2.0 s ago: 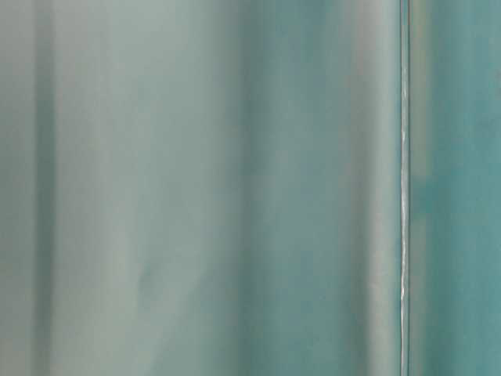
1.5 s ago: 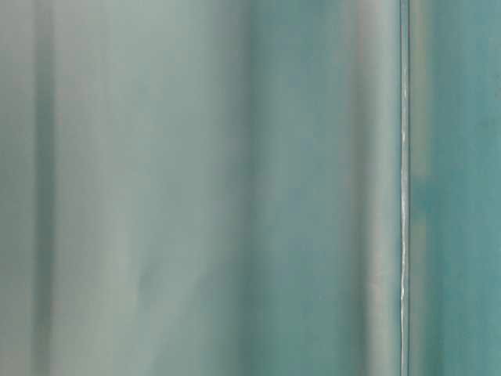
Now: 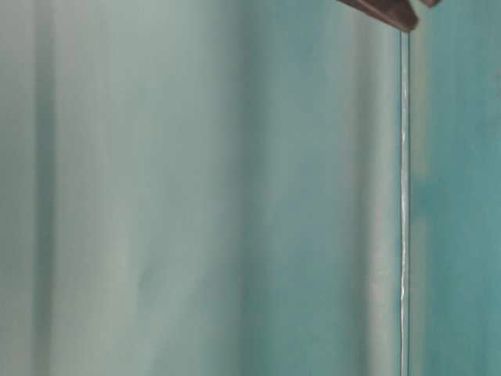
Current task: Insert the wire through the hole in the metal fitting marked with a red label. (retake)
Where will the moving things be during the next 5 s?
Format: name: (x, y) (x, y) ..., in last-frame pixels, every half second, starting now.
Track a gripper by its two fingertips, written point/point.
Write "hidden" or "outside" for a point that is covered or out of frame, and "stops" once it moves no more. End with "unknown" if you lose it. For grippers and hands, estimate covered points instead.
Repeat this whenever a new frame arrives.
right gripper: (412, 28)/(433, 5) outside outside outside outside outside outside outside outside outside (403, 59)/(411, 50)

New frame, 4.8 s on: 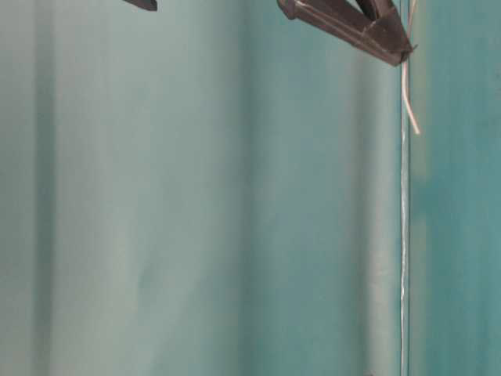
thin white wire: (405, 70) (409, 67) (449, 67) hidden hidden hidden hidden hidden hidden hidden hidden
right gripper: (402, 60)/(409, 52) (406, 56)/(414, 47) (446, 50)/(456, 40) outside outside outside outside outside outside outside outside
left gripper: outside outside (420, 355)/(430, 357) (460, 342)/(469, 345) outside outside outside outside outside outside outside

